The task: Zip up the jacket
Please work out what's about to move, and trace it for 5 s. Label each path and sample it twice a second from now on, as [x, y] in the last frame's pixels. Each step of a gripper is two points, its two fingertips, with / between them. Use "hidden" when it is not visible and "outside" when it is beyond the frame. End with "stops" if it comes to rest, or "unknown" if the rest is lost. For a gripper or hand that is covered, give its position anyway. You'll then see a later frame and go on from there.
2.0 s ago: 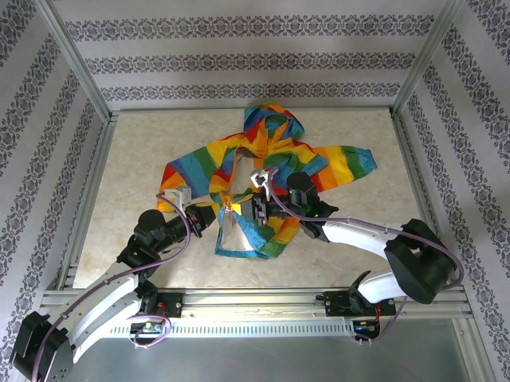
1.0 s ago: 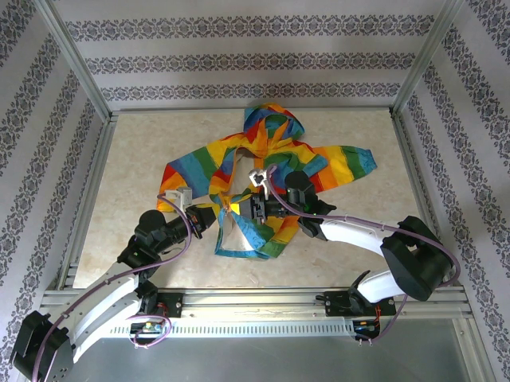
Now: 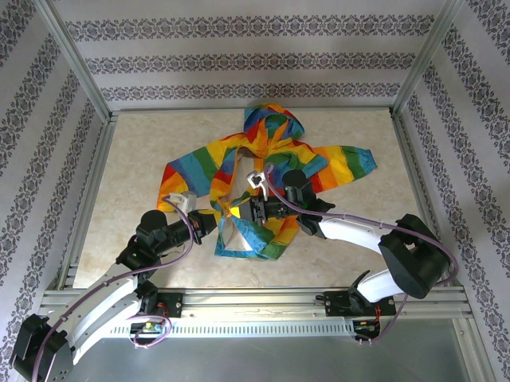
robot's left gripper: [220, 214]/[220, 214] [220, 217]/[220, 217] [219, 218]/[219, 218] [221, 220]/[221, 220] [220, 219]/[223, 221] [209, 216]/[218, 216] [216, 218]/[221, 214] [219, 215]/[219, 215] [218, 222]/[218, 222] [220, 233]/[220, 233] [219, 235]/[219, 235]
robot's right gripper: [232, 210]/[232, 210] [232, 212]/[232, 212] [231, 212]/[232, 212] [232, 213]/[232, 213] [233, 213]/[233, 213] [233, 212]/[233, 212] [230, 215]/[230, 215] [228, 215]/[228, 215] [226, 218]/[226, 217] [231, 223]/[236, 214] [239, 231]/[245, 218]

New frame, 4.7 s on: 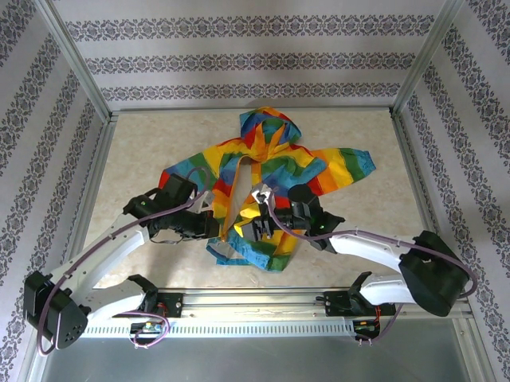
robot's left gripper: [220, 234]/[220, 234] [219, 237]/[219, 237] [219, 237]/[219, 237] [219, 237]/[219, 237] [218, 238]/[218, 238] [218, 238]/[218, 238] [209, 243]/[220, 242] [215, 244]/[221, 244] [214, 241]/[214, 241] [210, 242]/[210, 242] [203, 246]/[203, 246]
robot's right gripper: [235, 226]/[241, 214] [239, 237]/[243, 229] [224, 255]/[228, 243] [222, 247]/[224, 242] [220, 246]/[222, 241] [222, 243]/[222, 243] [222, 242]/[223, 242] [222, 242]/[222, 242] [221, 236]/[222, 236] [225, 227]/[225, 227] [239, 209]/[239, 209]

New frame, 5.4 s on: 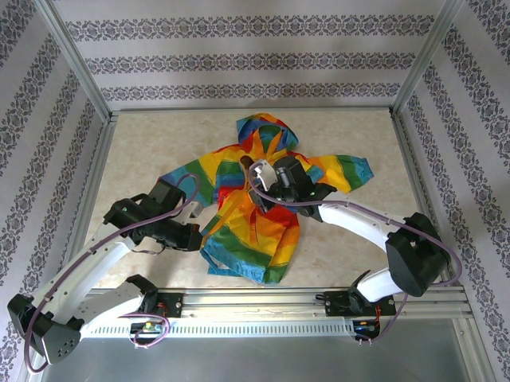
rainbow striped hooded jacket: [261, 197] [261, 202] [260, 207] [260, 210] [261, 207] [261, 204] stops
robot's left gripper: [200, 246]/[200, 246] [196, 248]/[196, 248] [191, 251]/[191, 251] [187, 252]/[187, 252] [182, 246]/[182, 246] [176, 222]/[176, 222] [166, 218]/[179, 217] [155, 179]/[177, 178] [148, 174]/[177, 174] [139, 177]/[169, 175] [143, 182]/[172, 180]
robot's right gripper: [250, 193]/[250, 193] [263, 177]/[263, 177] [274, 162]/[274, 162] [283, 150]/[283, 150] [297, 138]/[297, 137] [304, 136]/[304, 136] [306, 136]/[319, 134] [319, 141]/[339, 137] [337, 166]/[367, 167] [332, 175]/[361, 175] [332, 175]/[359, 176]

